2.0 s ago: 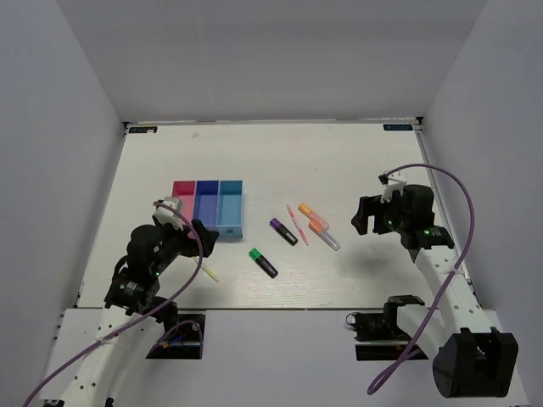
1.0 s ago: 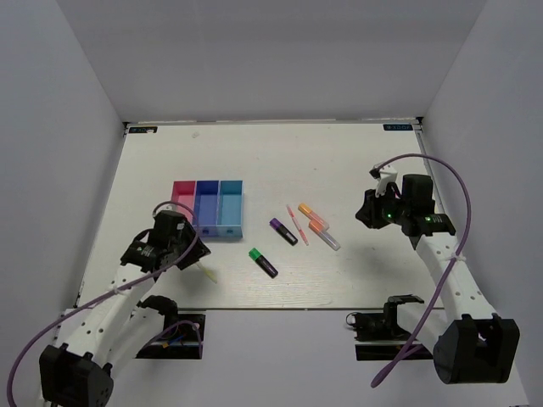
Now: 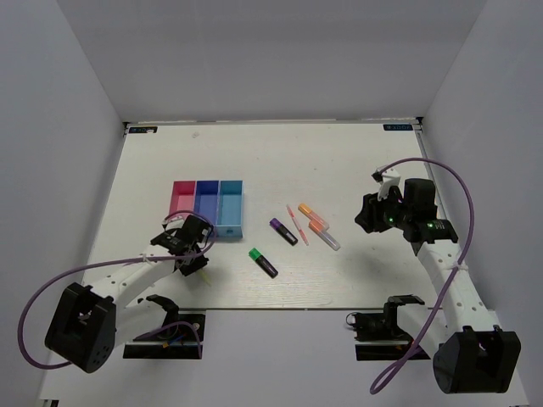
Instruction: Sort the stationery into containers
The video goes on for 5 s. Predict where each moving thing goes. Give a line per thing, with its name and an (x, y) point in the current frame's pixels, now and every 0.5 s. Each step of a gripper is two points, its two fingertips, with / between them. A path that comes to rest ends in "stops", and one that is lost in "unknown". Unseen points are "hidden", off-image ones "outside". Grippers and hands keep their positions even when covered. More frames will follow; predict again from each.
thin yellow pen: (199, 270) (198, 251) (199, 232) hidden (180, 209) hidden hidden (178, 210) stops
thin pink pen: (298, 225) (298, 225) (298, 225) (298, 225) (298, 225) (298, 225) (298, 225) (297, 225) (296, 226) (285, 224) (256, 213)
robot's left gripper: (195, 270)/(200, 267) (198, 267)/(200, 266) (199, 228)/(200, 228) (177, 195)/(178, 194) (174, 199)/(183, 197) (198, 186)/(198, 186) (291, 210)/(294, 210) (289, 221)/(299, 221) (291, 224)/(300, 223) (288, 227)/(294, 227) (288, 227)/(290, 227)
robot's right gripper: (356, 218)/(367, 214) (357, 218)/(368, 214) (356, 218)/(367, 214) (356, 220)/(367, 216) (354, 221)/(368, 216) (361, 220)/(361, 220) (365, 223)/(365, 223) (367, 221)/(368, 221) stops

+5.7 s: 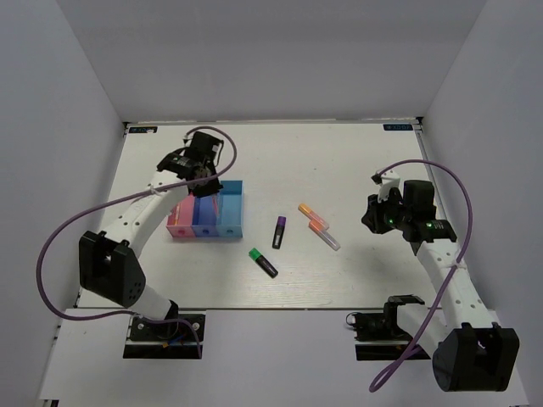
thin pink pen: (214, 197) (187, 200) (183, 206) (186, 209) stops
orange-capped grey highlighter: (324, 236) (324, 236) (324, 236) (324, 236) (323, 234) (319, 230) (283, 208) (233, 188) (208, 187) (208, 201) (209, 214)
robot's left gripper: (212, 193)/(214, 193) (176, 193)/(177, 192) (170, 193)/(182, 191) (217, 213)/(238, 214) (215, 270)/(237, 274) (211, 269)/(233, 272) (200, 260)/(223, 261) (189, 258)/(213, 258) (184, 258)/(209, 256) (183, 258)/(208, 256) (189, 258)/(202, 257)
robot's right gripper: (363, 219)/(366, 218) (356, 225)/(368, 220) (351, 228)/(364, 222) (336, 243)/(347, 234) (324, 245)/(334, 233) (323, 236)/(323, 236) (292, 212)/(292, 211) (231, 199)/(231, 199) (210, 192)/(210, 192) (207, 200)/(210, 199) (212, 201)/(213, 201)

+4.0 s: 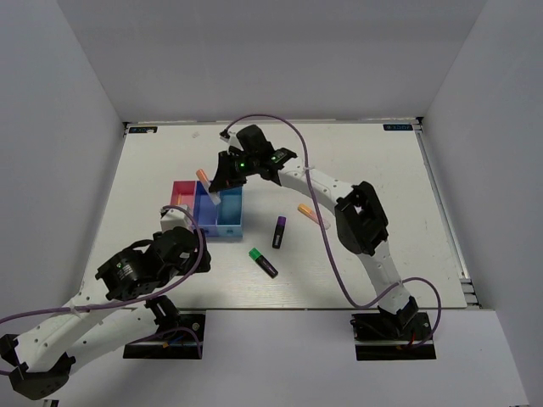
orange-capped grey highlighter: (208, 187) (208, 200) (209, 213) stops
amber-capped pink highlighter: (314, 216) (314, 216) (314, 216) (314, 216) (314, 216) (314, 216) (293, 204) (239, 186) (202, 188) (206, 189) (202, 212)
robot's left gripper: (185, 257)/(209, 256) (183, 258)/(208, 256) (184, 258)/(205, 257) (197, 254)/(222, 256) (200, 260)/(225, 263) (197, 261)/(221, 264) (192, 263)/(217, 266) (185, 250)/(211, 251) (181, 248)/(207, 247) (181, 251)/(207, 248) (184, 255)/(207, 252)
robot's right gripper: (210, 190)/(211, 190) (208, 200)/(210, 200) (210, 202)/(212, 202) (281, 186)/(292, 177) (312, 222)/(322, 209) (315, 218)/(318, 214) (300, 219)/(303, 216) (228, 183)/(230, 183) (197, 183)/(200, 183) (204, 191)/(207, 190) (202, 201)/(209, 197)

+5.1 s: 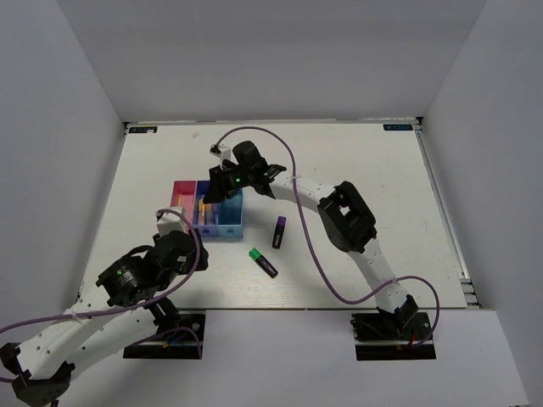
green-capped black marker: (264, 263) (264, 263) (263, 263) (263, 265) (271, 261) (255, 224) (234, 199) (235, 206) (236, 209) (236, 209) hidden
robot's left gripper: (187, 255)/(206, 252) (224, 261)/(242, 262) (241, 263)/(262, 258) (253, 264)/(269, 258) (266, 270)/(274, 269) (248, 218)/(256, 217) (227, 188)/(234, 187) (231, 192)/(233, 192) (271, 223)/(290, 228) (273, 233)/(287, 237) (273, 232)/(281, 235)
robot's right gripper: (204, 200)/(209, 197) (274, 181)/(279, 177) (341, 225)/(341, 225) (344, 220)/(344, 220) (342, 217)/(347, 217) (344, 217)/(344, 217) (342, 218)/(346, 217) (341, 219)/(348, 219) (341, 220)/(350, 219) stops

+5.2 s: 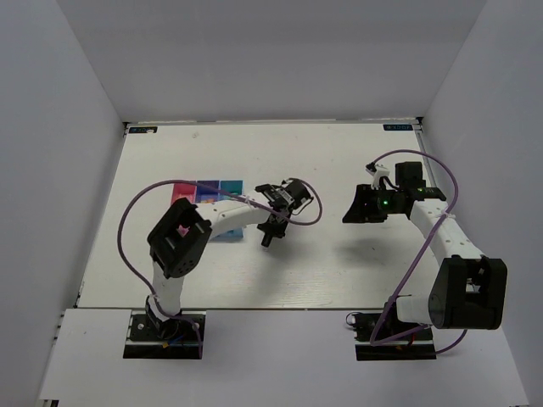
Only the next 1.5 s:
purple-capped black marker: (271, 231) (227, 192) (228, 204) (227, 206)
robot's left gripper: (266, 230)/(273, 233) (225, 191)/(233, 191) (220, 200)/(233, 200) (227, 201)/(229, 201)

